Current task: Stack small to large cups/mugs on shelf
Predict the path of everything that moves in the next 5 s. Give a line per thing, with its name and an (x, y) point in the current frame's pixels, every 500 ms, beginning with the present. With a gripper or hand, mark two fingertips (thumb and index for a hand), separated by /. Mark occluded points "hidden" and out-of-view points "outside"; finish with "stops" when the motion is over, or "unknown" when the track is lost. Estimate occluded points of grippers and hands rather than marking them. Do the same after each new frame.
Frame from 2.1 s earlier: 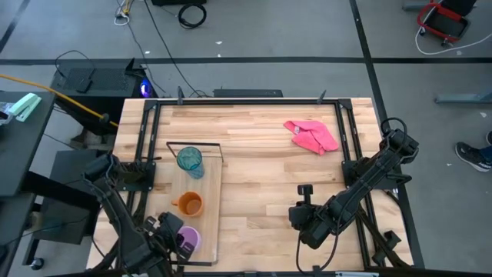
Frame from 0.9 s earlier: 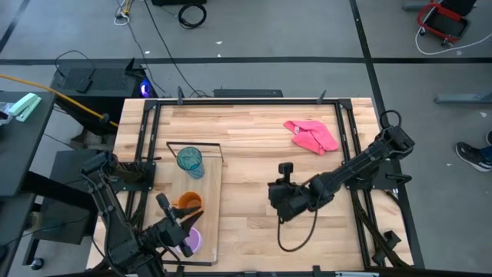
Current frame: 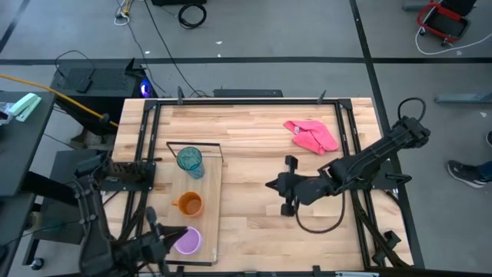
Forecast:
robot's left gripper: (187, 227)/(188, 229) (167, 248)/(167, 248) (167, 248)/(167, 249) (169, 247)/(169, 248) (180, 237)/(180, 239) (215, 245)/(215, 246) (248, 209)/(247, 211) (240, 129)/(240, 131) (201, 104)/(201, 105) (180, 107)/(180, 108) (165, 117)/(165, 119)
robot's right gripper: (266, 186)/(266, 185) (268, 190)/(269, 189) (269, 191)/(269, 190) (269, 194)/(270, 193) (271, 199)/(271, 198) (272, 202)/(272, 201) (277, 216)/(277, 215) (278, 223)/(278, 222) (277, 222)/(277, 221) (272, 218)/(272, 217) (293, 196)/(293, 195)

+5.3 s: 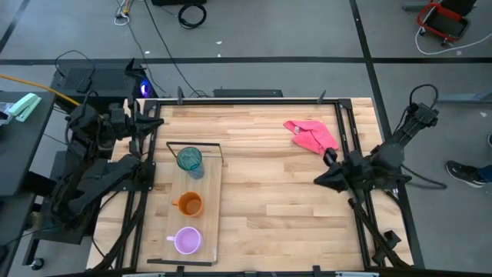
robot's left gripper: (164, 119)/(165, 120) (169, 126)/(169, 127) (165, 125)/(165, 126) (170, 121)/(170, 123) (168, 120)/(169, 120) (160, 109)/(161, 110) (160, 108)/(161, 109) (162, 111)/(163, 111) (169, 112)/(170, 113) (166, 109)/(167, 110) (158, 105)/(159, 105)
robot's right gripper: (313, 183)/(312, 182) (332, 165)/(332, 164) (337, 161)/(336, 160) (335, 163)/(334, 162) (334, 163)/(334, 162) (341, 156)/(340, 155) (340, 157)/(339, 157) (333, 165)/(332, 165) (330, 169)/(329, 168) stops

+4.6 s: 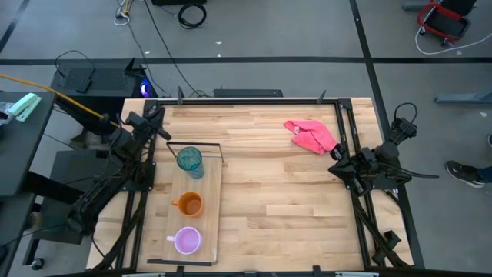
passerby's hand: outside outside outside outside outside outside outside outside (88, 4)/(85, 8) (107, 4)/(103, 11) (138, 4)/(133, 15)
robot's left gripper: (164, 108)/(165, 109) (157, 105)/(158, 105) stops

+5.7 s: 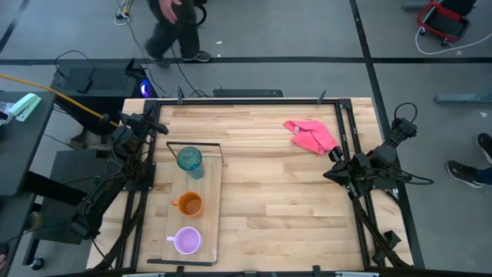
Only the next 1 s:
passerby's hand: (181, 4)/(176, 20) (213, 7)/(208, 24) (244, 11)/(239, 27)

